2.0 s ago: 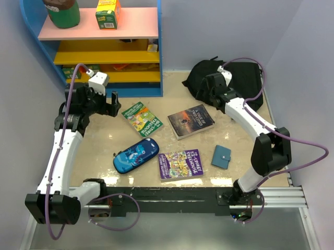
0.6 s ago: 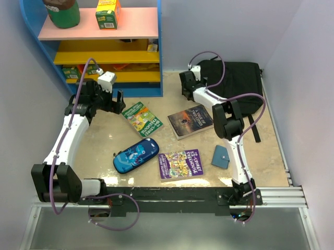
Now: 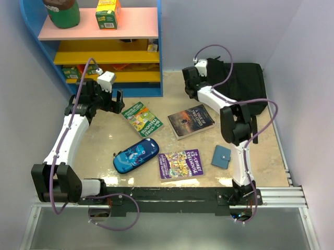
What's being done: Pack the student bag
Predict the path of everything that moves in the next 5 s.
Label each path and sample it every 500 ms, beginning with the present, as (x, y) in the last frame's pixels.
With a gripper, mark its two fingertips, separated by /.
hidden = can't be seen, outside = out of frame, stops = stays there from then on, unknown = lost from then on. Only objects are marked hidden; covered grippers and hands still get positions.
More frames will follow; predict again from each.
black backpack: (230, 86) (205, 70) (175, 114) (165, 134) (161, 141) (160, 142) (159, 143) (156, 145) (148, 150) stops
robot's left gripper: (108, 99)/(124, 105) (106, 107)/(122, 114) (105, 106)/(121, 113) (113, 101)/(128, 110) (133, 111)/(144, 122) (133, 115)/(144, 125) (142, 123)/(142, 123) (137, 122)/(137, 122) (124, 129)/(124, 129) (116, 124)/(129, 133) (122, 117)/(135, 128)
robot's right gripper: (206, 85)/(206, 85) (214, 60)/(214, 60) (177, 117)/(178, 117) (161, 171)/(168, 156) (171, 138)/(190, 134) (182, 144)/(198, 145) (183, 146)/(187, 147) (186, 125)/(186, 125) (183, 141)/(194, 142) (173, 152)/(185, 153) (171, 151)/(184, 152)

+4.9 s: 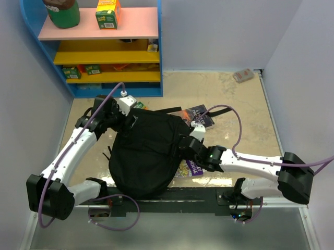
robot's left gripper: (118, 118)/(132, 129) (125, 112)/(138, 123) (128, 113)/(140, 125) (160, 122)/(168, 136) (170, 127)/(177, 141) (174, 131)/(179, 143) (175, 136)/(177, 139) (176, 137)/(176, 137) stops
robot's right gripper: (173, 149)/(186, 150) (170, 157)/(181, 157) (180, 154)/(180, 154) (181, 153)/(181, 153) (180, 151)/(180, 151) (180, 151)/(180, 151) (181, 151)/(181, 151) (182, 152)/(182, 152) (180, 145)/(191, 145) (172, 147)/(179, 146) (170, 148)/(175, 147)

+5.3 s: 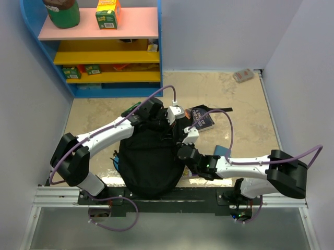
robot's left gripper: (174, 137)/(174, 137) (163, 132)/(163, 132) (136, 131)/(136, 131) (120, 126)/(131, 135) (131, 106)/(145, 119) (150, 126)/(158, 141) (151, 125)/(158, 141) (153, 119)/(160, 134) (154, 127)/(157, 145) (157, 129)/(159, 146) (161, 139)/(161, 139)
robot's right gripper: (173, 146)/(173, 146) (177, 147)/(177, 147) (178, 147)/(178, 147) (177, 148)/(178, 148) (175, 151)/(181, 149) (177, 153)/(182, 151) (177, 154)/(183, 153) (178, 155)/(184, 154) (179, 155)/(184, 154) (180, 156)/(186, 155) (191, 150)/(207, 157)

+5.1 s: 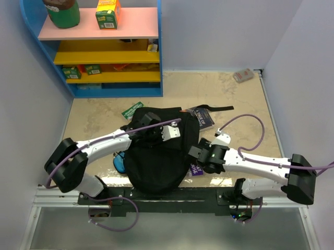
small blue wallet: hidden (221, 157) (221, 157) (221, 157) (221, 157) (220, 158) (220, 159) (220, 159) (220, 159) (219, 158) (213, 153)
robot's left gripper: (159, 138)/(159, 138) (156, 126)/(156, 126) (155, 131)/(157, 143) (155, 128)/(157, 140) (156, 128)/(158, 140) (157, 133)/(157, 133) (156, 124)/(156, 124) stops
robot's right gripper: (199, 153)/(215, 161) (214, 147)/(230, 158) (213, 147)/(229, 155) (212, 148)/(226, 156) (212, 149)/(226, 155) (215, 149)/(220, 152) (216, 144)/(216, 144) (213, 144)/(228, 152) (215, 144)/(230, 152) (214, 147)/(223, 152) (214, 141)/(214, 141)

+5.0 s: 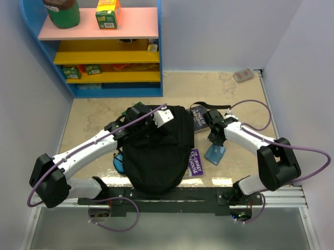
small blue wallet: (215, 154) (183, 138) (161, 143) (155, 143) (160, 144) (161, 145) (161, 145) (161, 144) (156, 140) (155, 137) (155, 134)
robot's right gripper: (215, 142)/(215, 143) (183, 126)/(183, 126) (160, 135)/(161, 135) (155, 139)/(159, 139) (157, 130)/(170, 131) (178, 137)/(190, 138) (169, 160)/(179, 158) (166, 156)/(172, 155) (162, 149)/(166, 148) (158, 138)/(158, 138) (164, 131)/(165, 131)

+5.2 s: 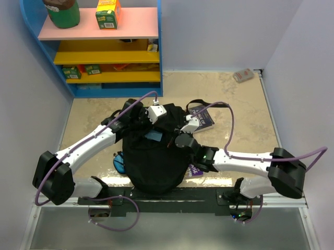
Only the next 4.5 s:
robot's left gripper: (153, 128)/(153, 128) (153, 128)/(153, 128) (153, 130)/(153, 130) (150, 126)/(154, 134) (113, 103)/(129, 112) (106, 116)/(119, 121) (110, 121)/(120, 127) (111, 124)/(121, 130) (125, 130)/(134, 135) (128, 131)/(137, 134)
robot's right gripper: (166, 134)/(166, 134) (154, 143)/(154, 143) (154, 136)/(154, 136) (150, 137)/(152, 137) (144, 139)/(151, 136) (128, 136)/(136, 132) (129, 138)/(135, 135) (131, 137)/(131, 137) (139, 132)/(139, 132) (139, 133)/(139, 133)

